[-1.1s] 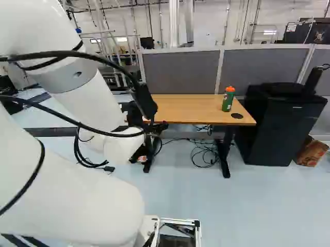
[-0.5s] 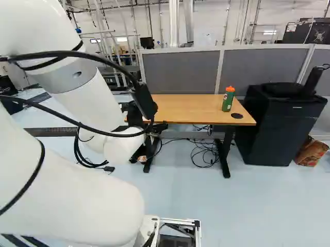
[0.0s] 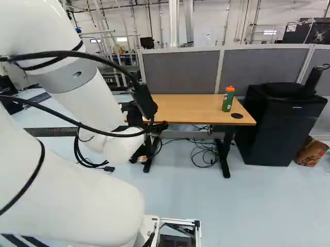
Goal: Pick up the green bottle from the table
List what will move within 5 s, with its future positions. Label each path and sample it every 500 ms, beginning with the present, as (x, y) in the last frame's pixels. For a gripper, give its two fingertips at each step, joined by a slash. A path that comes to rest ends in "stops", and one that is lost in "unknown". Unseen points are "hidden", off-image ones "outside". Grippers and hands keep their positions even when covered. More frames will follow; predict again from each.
green bottle with orange cap: (228, 99) (224, 100) (209, 100) (194, 101) (178, 102) (168, 106) (157, 109) (150, 113) (153, 114) stops
black two-finger gripper: (132, 103)/(166, 123) (132, 103)/(166, 123) (132, 103)/(166, 123) (132, 103)/(166, 123) (132, 103)/(166, 123) (132, 103)/(166, 123) (132, 103)/(167, 123) (133, 103)/(167, 123) (133, 102)/(167, 122) (135, 101)/(167, 120) (138, 100)/(167, 120)

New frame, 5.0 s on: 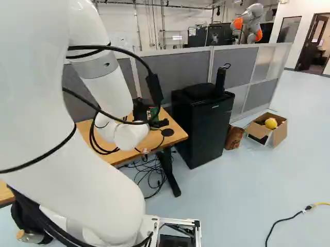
green bottle with orange cap: (153, 114) (153, 114) (153, 114) (153, 114) (153, 114) (155, 114) (155, 114) (152, 112) (150, 113) (148, 114) (146, 114)
black two-finger gripper: (138, 100)/(167, 120) (139, 101)/(166, 119) (140, 102)/(165, 118) (143, 103)/(166, 116) (145, 104)/(167, 114) (148, 108)/(162, 113) (148, 108)/(162, 113) (145, 104)/(159, 111) (142, 105)/(157, 112) (140, 106)/(155, 113) (138, 107)/(154, 114)

